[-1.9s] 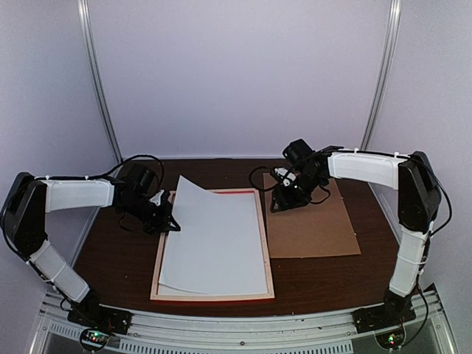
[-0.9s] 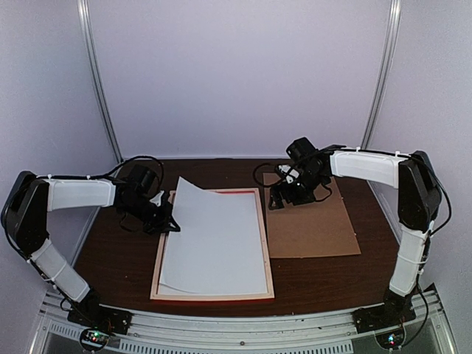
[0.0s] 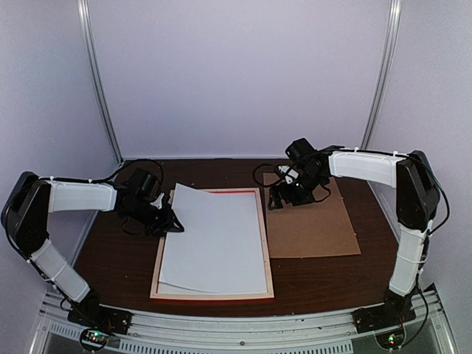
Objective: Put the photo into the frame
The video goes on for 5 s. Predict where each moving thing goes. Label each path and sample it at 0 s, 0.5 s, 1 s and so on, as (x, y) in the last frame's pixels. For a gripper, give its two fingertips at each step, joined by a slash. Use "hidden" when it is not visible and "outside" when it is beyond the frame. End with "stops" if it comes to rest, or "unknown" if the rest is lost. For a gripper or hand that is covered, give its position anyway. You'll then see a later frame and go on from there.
white photo sheet: (213, 242) (213, 243) (213, 244) (213, 244) (213, 244) (213, 244) (213, 244) (207, 244) (198, 244) stops
wooden picture frame: (213, 244) (213, 244) (213, 244) (213, 244) (213, 244) (213, 244) (213, 244) (207, 244) (198, 244) stops
robot's left gripper: (178, 233)/(184, 230) (170, 238)/(184, 232) (157, 232)/(175, 229) (173, 208)/(192, 204) (230, 205)/(250, 206) (275, 219)/(293, 223) (271, 226)/(290, 231) (262, 223)/(282, 228) (259, 224)/(278, 227) (265, 225)/(282, 225) (260, 223)/(278, 223)
robot's right gripper: (270, 208)/(293, 204) (270, 210)/(294, 207) (273, 213)/(297, 209) (305, 200)/(329, 202) (324, 209)/(348, 215) (332, 209)/(357, 216) (334, 211)/(358, 218) (337, 210)/(361, 218) (339, 214)/(359, 224) (334, 209)/(348, 220) (337, 194)/(346, 204)

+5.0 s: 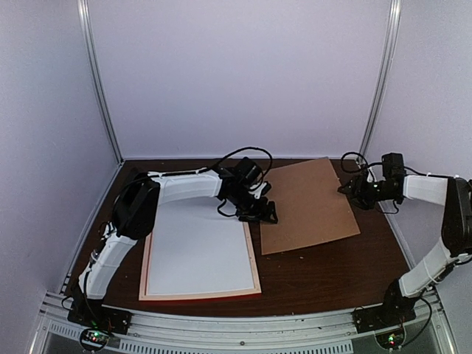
brown backing board: (304, 206) (301, 191) (296, 187) (288, 185) (280, 183) (272, 183) (263, 181) (251, 186) (242, 196) (242, 199) (241, 201)
robot's left gripper: (260, 223)/(278, 223) (265, 224)/(281, 224) (264, 226)/(281, 226) (261, 210)/(279, 210) (248, 182)/(268, 180) (246, 160)/(265, 154) (252, 141)/(272, 134) (241, 154)/(262, 150) (225, 164)/(243, 161) (218, 173)/(231, 170) (214, 179)/(221, 178)
robot's right gripper: (337, 190)/(346, 199) (317, 170)/(324, 179) (304, 167)/(312, 176) (290, 166)/(301, 177) (277, 160)/(289, 171) (266, 161)/(278, 172) (255, 162)/(267, 173) (253, 165)/(265, 175) (261, 179)/(275, 190) (258, 185)/(272, 197) (258, 187)/(272, 198)

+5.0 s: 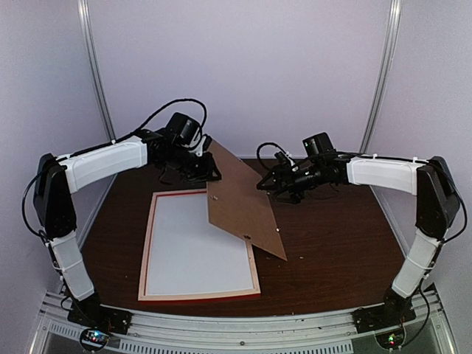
brown backing board: (241, 201) (238, 199) (228, 201) (213, 202) (200, 208) (192, 224) (193, 225) (195, 226) (196, 229) stops
robot's left gripper: (214, 179)/(221, 178) (215, 177)/(215, 177) (202, 187)/(202, 187) (187, 193)/(187, 193) (165, 196)/(165, 195) (160, 205)/(161, 205) (162, 205)/(162, 205) (163, 208)/(163, 207) (164, 212)/(164, 212) (163, 217)/(163, 216) (162, 217)/(162, 217)
robot's right gripper: (258, 187)/(272, 198) (267, 188)/(281, 199) (273, 194)/(289, 203) (275, 197)/(292, 204) (272, 199)/(289, 206) (271, 203)/(288, 210) (271, 204)/(288, 211) (271, 204)/(288, 211) (269, 205)/(286, 212) (260, 211)/(277, 216) (259, 214)/(276, 217)

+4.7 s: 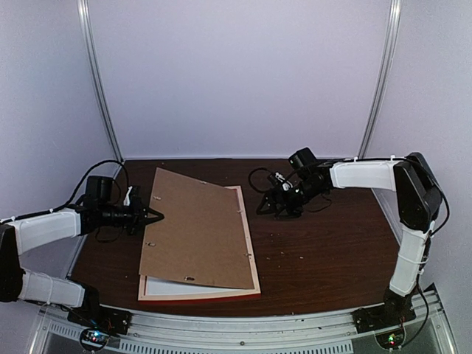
robot's right gripper: (258, 212)/(275, 217) (259, 213)/(276, 217) (258, 216)/(276, 219) (258, 217)/(276, 220) (257, 217)/(276, 221) (256, 218)/(275, 222) (256, 219)/(275, 222) (248, 223)/(267, 224) (236, 242)/(253, 237) (234, 255)/(251, 248) (233, 259)/(248, 251)

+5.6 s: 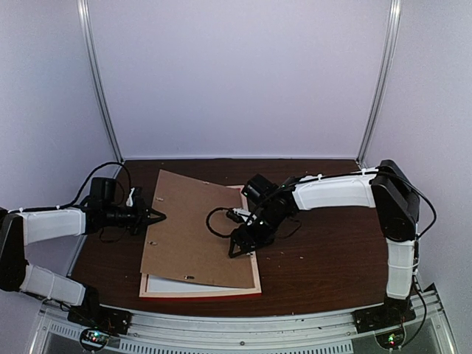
robot's left gripper: (164, 218)/(164, 217) (164, 218)/(164, 218) (165, 218)/(165, 218) (165, 218)/(165, 218) (165, 218)/(165, 218) (165, 218)/(166, 218) (165, 218)/(166, 218) (166, 218)/(166, 218) (167, 220)/(167, 219) (162, 233)/(165, 229) (163, 234)/(166, 230)
robot's right gripper: (230, 257)/(248, 252) (230, 255)/(248, 253) (230, 260)/(249, 259) (232, 233)/(253, 231) (224, 215)/(244, 209) (225, 213)/(243, 206) (224, 212)/(242, 205) (226, 213)/(243, 207) (227, 212)/(245, 207) stops

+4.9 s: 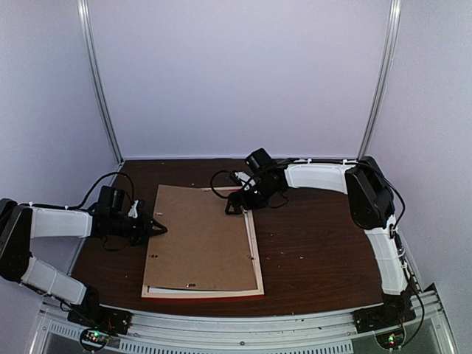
brown backing board: (201, 239) (202, 239) (202, 238) (203, 235) (204, 231) (202, 226) (202, 219) (204, 224) (205, 229) stops
robot's left gripper: (163, 234)/(166, 231) (164, 233)/(167, 230) (165, 231)/(167, 229) (166, 226)/(168, 224) (170, 217)/(170, 216) (166, 208)/(166, 207) (166, 203)/(166, 202) (170, 213)/(170, 213) (172, 213)/(172, 213) stops
robot's right gripper: (229, 212)/(247, 208) (231, 214)/(250, 209) (226, 216)/(245, 209) (225, 215)/(243, 209) (232, 200)/(252, 195) (239, 203)/(259, 199) (244, 200)/(264, 197) (247, 202)/(267, 198) (247, 202)/(267, 198) (245, 206)/(265, 202) (236, 209)/(255, 204)

